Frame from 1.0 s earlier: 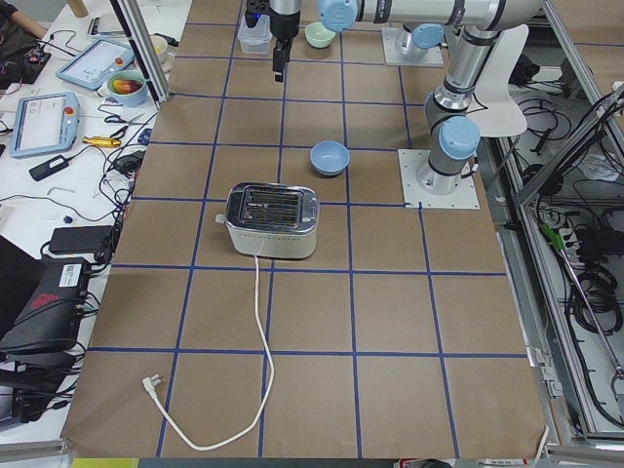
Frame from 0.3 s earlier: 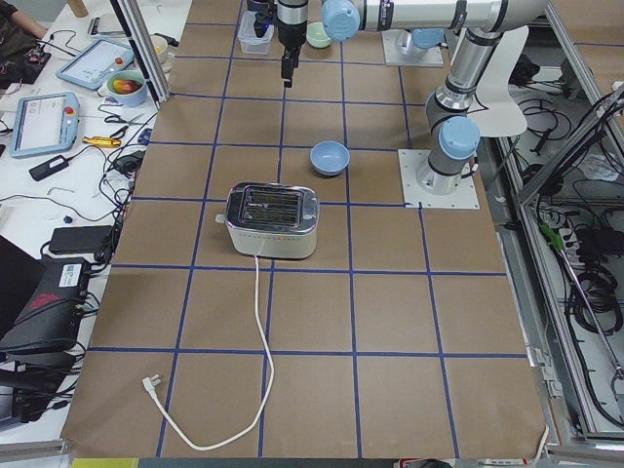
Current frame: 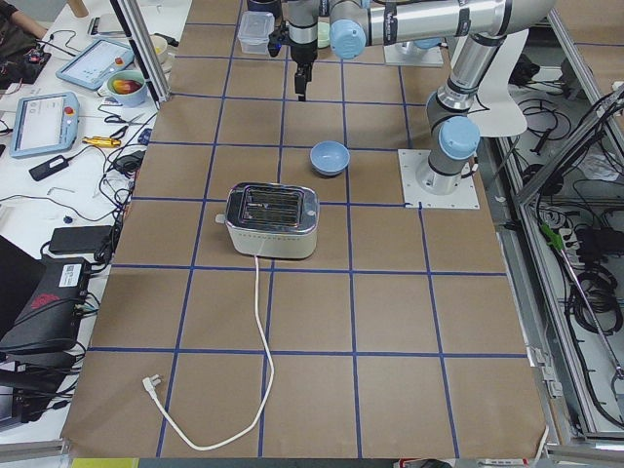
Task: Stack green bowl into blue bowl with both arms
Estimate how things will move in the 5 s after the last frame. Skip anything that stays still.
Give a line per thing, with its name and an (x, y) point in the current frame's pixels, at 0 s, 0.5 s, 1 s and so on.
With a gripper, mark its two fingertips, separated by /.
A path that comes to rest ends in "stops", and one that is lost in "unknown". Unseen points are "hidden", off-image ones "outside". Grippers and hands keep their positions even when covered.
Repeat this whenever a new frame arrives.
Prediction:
blue bowl: (330, 158) (330, 158) (330, 158) (323, 148) (311, 127) (298, 106) (287, 95) (278, 89) stops
green bowl: (320, 35) (320, 35) (320, 35) (320, 35) hidden hidden hidden hidden hidden hidden (285, 49)
black robot gripper: (301, 100)/(301, 95) (312, 119)/(312, 113) (324, 138)/(324, 132) (323, 138)/(323, 132) (309, 116)/(309, 111) (295, 94)/(295, 91) (287, 83)/(287, 80) (281, 77)/(281, 74) (278, 69)/(280, 64) (281, 72)/(282, 67) (283, 74)/(283, 69)

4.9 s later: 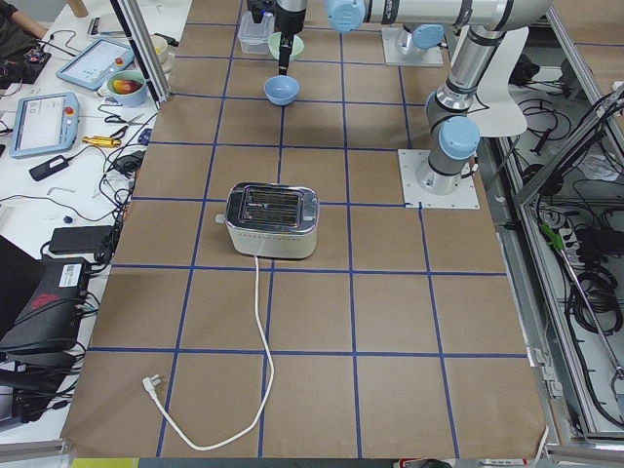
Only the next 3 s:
green bowl: (286, 46) (284, 62) (283, 77) (282, 86) stops

